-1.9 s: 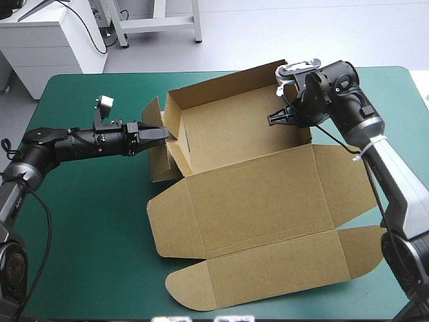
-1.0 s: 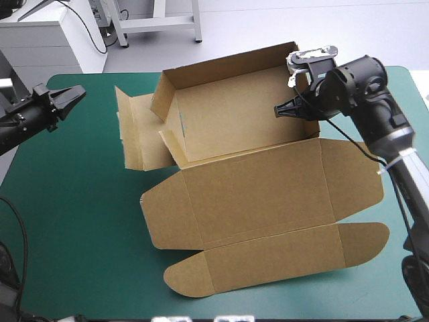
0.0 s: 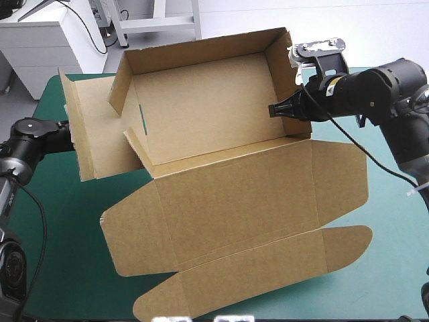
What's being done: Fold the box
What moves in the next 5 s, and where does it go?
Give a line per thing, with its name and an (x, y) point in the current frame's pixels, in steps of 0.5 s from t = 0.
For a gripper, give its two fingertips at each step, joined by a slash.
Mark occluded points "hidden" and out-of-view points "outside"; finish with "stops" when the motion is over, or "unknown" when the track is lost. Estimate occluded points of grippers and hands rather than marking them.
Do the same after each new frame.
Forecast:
brown cardboard box: (217, 168) (255, 168) (260, 168) (263, 169) (263, 170) (264, 170) (268, 169) (270, 162) (259, 158) (254, 155) (257, 152)
left gripper: (144, 126)/(144, 131) (173, 123)/(173, 128) (173, 124)/(173, 129) (177, 119)/(175, 127) (174, 112)/(172, 126) (181, 116)/(176, 127) (194, 125)/(184, 131) (193, 122)/(184, 129) (196, 117)/(183, 126) (197, 114)/(182, 125) (192, 117)/(179, 127)
right gripper: (294, 109)/(299, 108) (305, 109)/(310, 108) (306, 110)/(311, 109) (308, 111)/(314, 109) (308, 111)/(313, 109) (308, 111)/(314, 109) (306, 108)/(311, 106) (302, 101)/(307, 99) (297, 101)/(302, 99) (293, 100)/(298, 99) (291, 98)/(296, 97)

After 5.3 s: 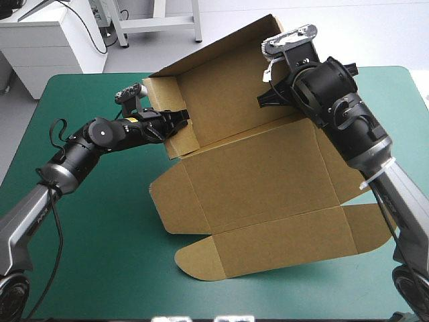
brown cardboard box: (259, 152) (255, 154) (247, 154) (244, 158) (244, 161) (247, 163) (247, 163) (246, 162) (246, 165) (242, 173) (240, 190)
left gripper: (187, 121)/(176, 129) (183, 123)/(172, 131) (178, 122)/(168, 130) (177, 126)/(167, 132) (179, 127)/(168, 134) (198, 123)/(175, 133) (202, 126)/(176, 134) (192, 129)/(175, 135) (180, 134)/(172, 137) (178, 136)/(171, 137) (183, 145)/(177, 145)
right gripper: (290, 97)/(295, 95) (289, 99)/(294, 98) (293, 100)/(299, 99) (292, 104)/(298, 103) (292, 107)/(297, 105) (294, 107)/(299, 106) (294, 107)/(300, 106) (294, 107)/(300, 106) (294, 110)/(300, 109) (290, 118)/(296, 118) (289, 140)/(294, 140)

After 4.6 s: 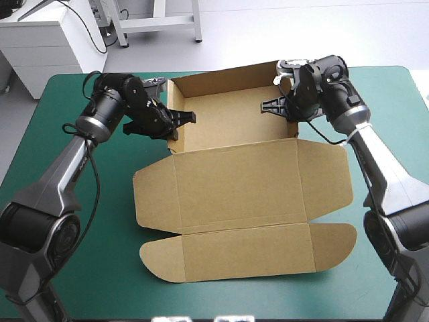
brown cardboard box: (241, 174) (239, 194) (239, 195) (237, 197) (237, 197) (237, 197) (237, 197) (237, 197) (237, 197) (237, 197) (242, 175)
left gripper: (177, 136)/(170, 138) (184, 147)/(179, 147) (186, 146)/(180, 146) (187, 146)/(182, 146) (188, 148)/(180, 148) (191, 140)/(173, 139) (177, 102)/(152, 101) (138, 52)/(108, 50) (104, 110)/(79, 105) (89, 191)/(69, 189) (92, 231)/(87, 230)
right gripper: (290, 120)/(295, 119) (289, 144)/(294, 144) (290, 147)/(295, 147) (290, 150)/(295, 150) (286, 151)/(297, 151) (277, 151)/(301, 151) (276, 142)/(306, 142) (281, 126)/(313, 126) (279, 145)/(309, 147) (282, 158)/(300, 158) (294, 138)/(300, 138)

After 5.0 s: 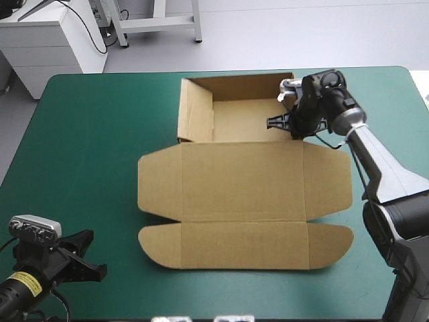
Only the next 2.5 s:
brown cardboard box: (243, 174) (333, 122) (355, 157) (356, 159) stops
right gripper: (294, 138)/(300, 138) (399, 101)/(405, 102) (422, 136)/(428, 138) (393, 142)/(406, 141) (364, 149)/(384, 144) (342, 154)/(367, 146)

